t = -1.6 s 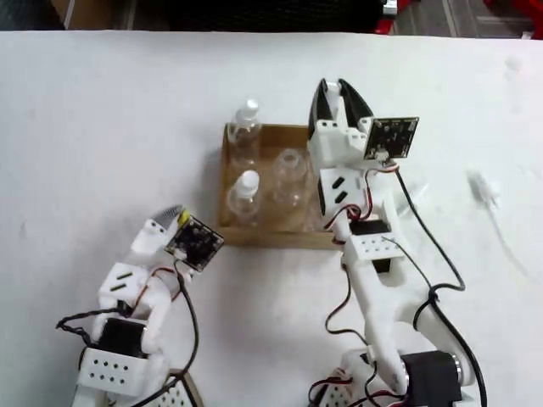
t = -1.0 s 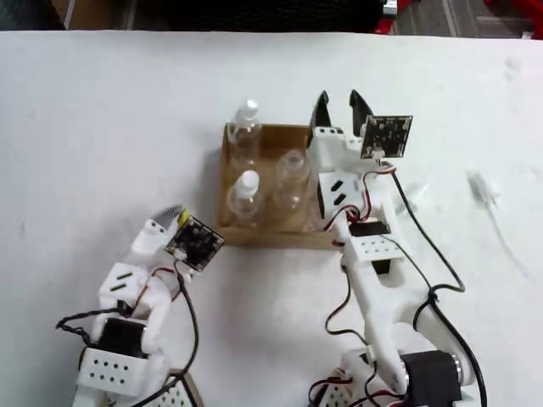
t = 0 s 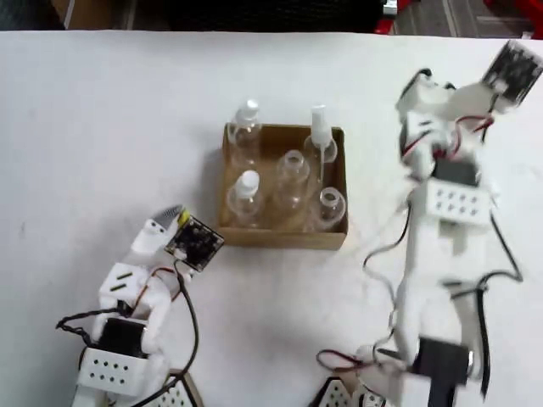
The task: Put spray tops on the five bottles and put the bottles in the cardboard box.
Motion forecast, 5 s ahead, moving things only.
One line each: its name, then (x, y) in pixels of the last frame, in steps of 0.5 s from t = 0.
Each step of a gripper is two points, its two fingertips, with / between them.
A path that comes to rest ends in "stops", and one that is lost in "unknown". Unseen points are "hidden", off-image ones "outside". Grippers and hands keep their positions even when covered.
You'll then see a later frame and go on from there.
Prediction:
white spray top: hidden hidden hidden hidden hidden (426, 158) (402, 128) (347, 109) (321, 88) (307, 78) (296, 72)
right gripper: (422, 71)/(448, 83) (420, 123)/(445, 131) (416, 160)/(441, 165) (411, 175)/(434, 181) (413, 173)/(429, 179) (427, 136)/(441, 142) (407, 90)/(424, 93) (341, 79)/(363, 82) (309, 62)/(333, 63) (292, 54)/(317, 52) (280, 50)/(305, 46)

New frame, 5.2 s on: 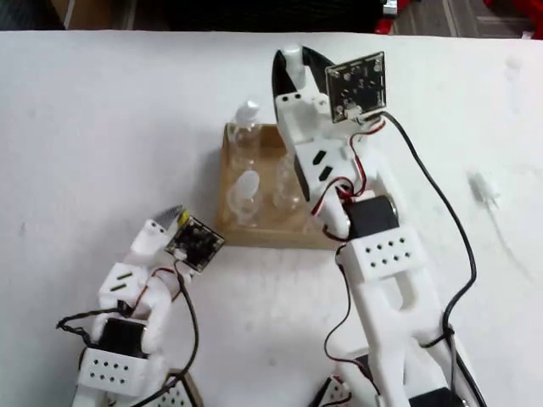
white spray top: (294, 73) (291, 90) (292, 112) (296, 134) (301, 144) (315, 142) (314, 149) (309, 156) (307, 158) (304, 160) (303, 161)
clear plastic bottle: (291, 180) (291, 180) (292, 182) (295, 187) (297, 188) stops
right gripper: (279, 51)/(303, 47) (277, 73)/(299, 68) (278, 96)/(300, 91) (283, 118)/(304, 113) (289, 128)/(310, 126) (305, 124)/(326, 126) (304, 132)/(325, 132) (314, 138)/(340, 133) (383, 147)/(410, 147) (453, 156)/(479, 161) (475, 167)/(501, 172)

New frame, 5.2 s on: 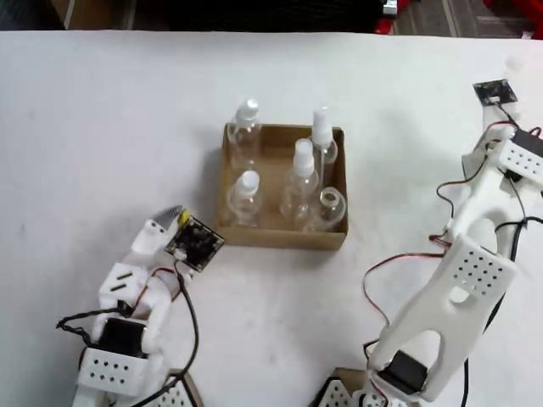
white spray top: hidden hidden hidden hidden hidden (457, 78) (399, 103) (374, 115) (366, 123) (361, 128) (360, 129)
right gripper: (472, 172)/(496, 176) (473, 181)/(495, 179) (473, 176)/(489, 173) (478, 133)/(494, 132) (485, 68)/(504, 69) (443, 63)/(472, 67) (386, 82)/(415, 87) (361, 94)/(388, 98) (356, 102)/(381, 105) (352, 107)/(376, 110) (351, 109)/(376, 112)

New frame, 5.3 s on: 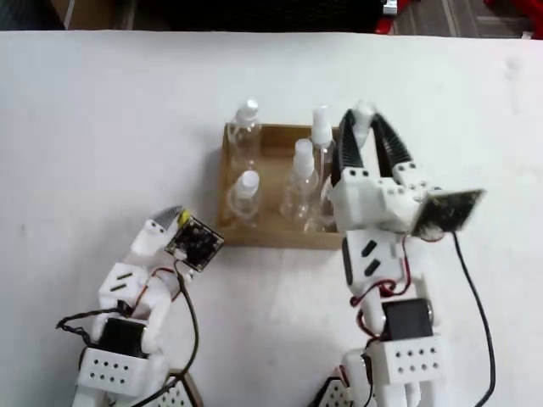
white spray top: (360, 130) (379, 120) (364, 138) (352, 165) (347, 171) (341, 178) (336, 184) (332, 187) stops
right gripper: (350, 109)/(375, 113) (372, 99)/(398, 103) (355, 119)/(379, 122) (344, 146)/(366, 147) (340, 147)/(366, 145) (337, 148)/(366, 144) (333, 149)/(366, 142) (361, 177)/(398, 168) (376, 207)/(385, 208) (388, 227)/(395, 231) (382, 240)/(388, 243)

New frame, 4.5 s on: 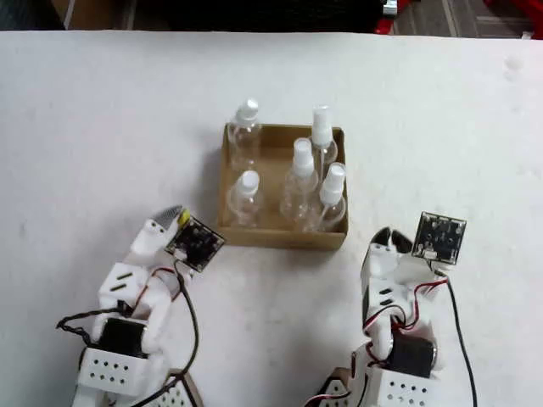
left gripper: (182, 206)/(186, 209) (174, 205)/(178, 209) (126, 186)/(132, 187) (126, 220)/(132, 222) (136, 257)/(143, 259) (137, 266)/(144, 268) (138, 275)/(145, 277) stops
right gripper: (388, 227)/(395, 231) (382, 240)/(388, 243) (382, 240)/(388, 243) (372, 247)/(378, 249) (372, 247)/(378, 249) (362, 261)/(369, 263) (352, 275)/(359, 277) (349, 279)/(356, 280) stops

